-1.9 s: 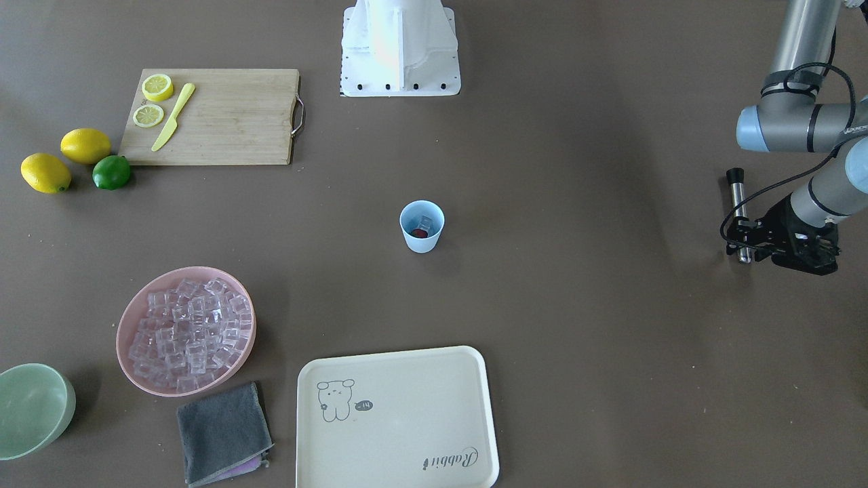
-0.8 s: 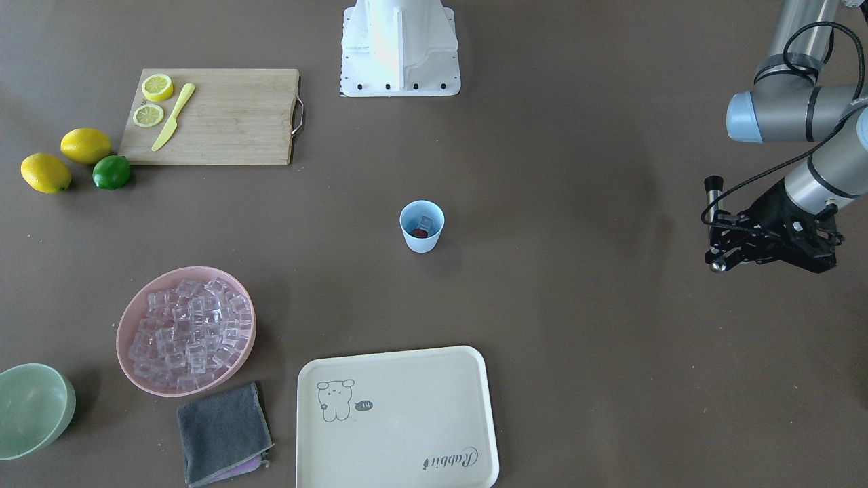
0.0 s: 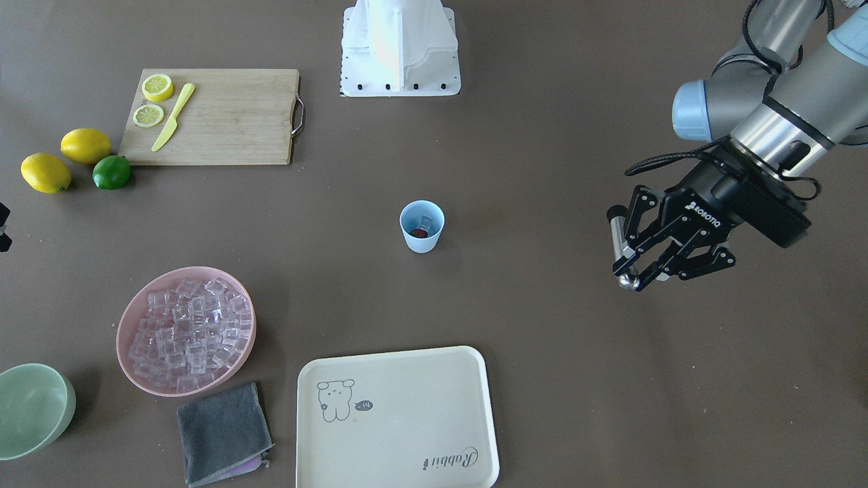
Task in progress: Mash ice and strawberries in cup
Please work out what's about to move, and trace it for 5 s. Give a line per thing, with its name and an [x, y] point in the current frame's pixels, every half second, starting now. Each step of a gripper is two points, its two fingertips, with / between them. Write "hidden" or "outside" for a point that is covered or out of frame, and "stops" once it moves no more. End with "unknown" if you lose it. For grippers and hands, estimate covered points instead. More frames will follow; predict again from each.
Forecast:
steel muddler with black tip: [621, 247] [527, 238] [484, 220] [446, 201] [438, 196] [429, 192] [425, 195] [423, 199] [421, 204] [421, 212] [421, 218]
robot's left gripper: [631, 284]/[614, 272] [540, 263]/[525, 249] [471, 222]/[458, 207] [459, 205]/[447, 189] [453, 204]/[440, 189] [431, 185]/[419, 170] [417, 184]/[406, 169] [420, 192]/[409, 177] [427, 202]/[415, 187] [428, 212]/[416, 198] [425, 220]/[414, 206]

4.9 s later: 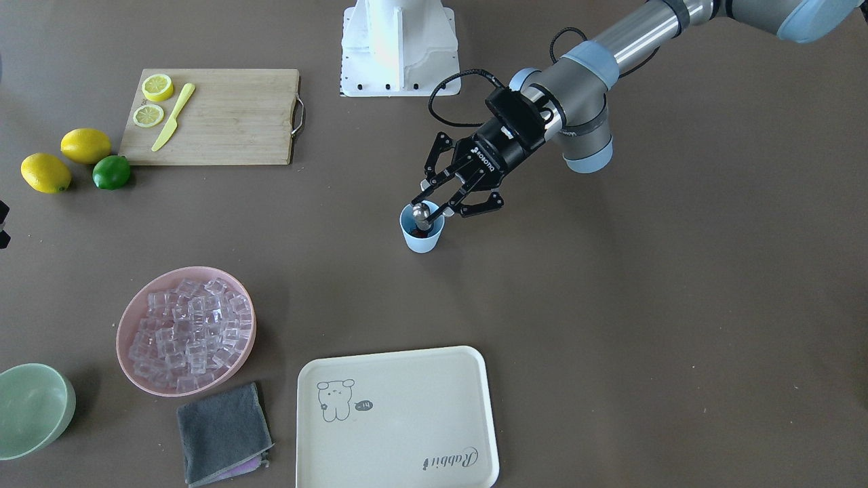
steel muddler with black tip: [422, 218] [418, 219] [417, 215] [418, 207] [420, 208] [424, 212] [428, 216] [537, 232] [686, 253] [786, 255] [843, 240]
robot's left gripper: [427, 219]/[415, 205] [421, 219]/[410, 205] [417, 204]/[405, 189] [422, 202]/[410, 187] [425, 215]/[414, 200] [424, 217]/[413, 204] [428, 219]/[417, 204] [514, 272]/[500, 257] [693, 309]/[682, 302] outside/[861, 282] outside
robot's right gripper: [7, 245]/outside [6, 243]/outside [6, 239]/outside [5, 228]/outside [3, 226]/outside outside outside outside outside [12, 248]/outside [25, 246]/outside

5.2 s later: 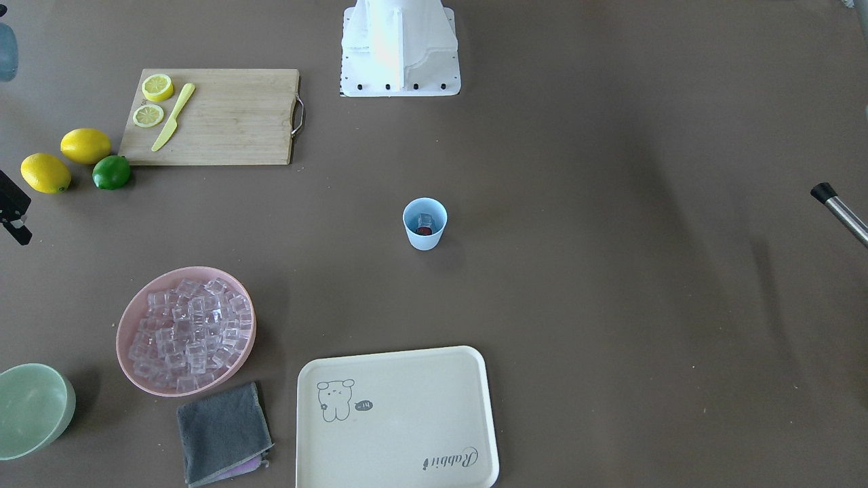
steel muddler with black tip: [864, 235] [850, 230] [836, 227] [812, 237] [810, 239] stops
robot's left gripper: outside outside [856, 266]/[842, 266] [843, 276]/[828, 276] [841, 280]/[824, 280] outside/[837, 282] outside outside outside outside outside/[847, 290]
robot's right gripper: [29, 243]/outside [51, 241]/outside [56, 240]/outside [65, 240]/outside [78, 238]/[10, 259] [88, 238]/[20, 260] [52, 253]/outside outside outside outside outside

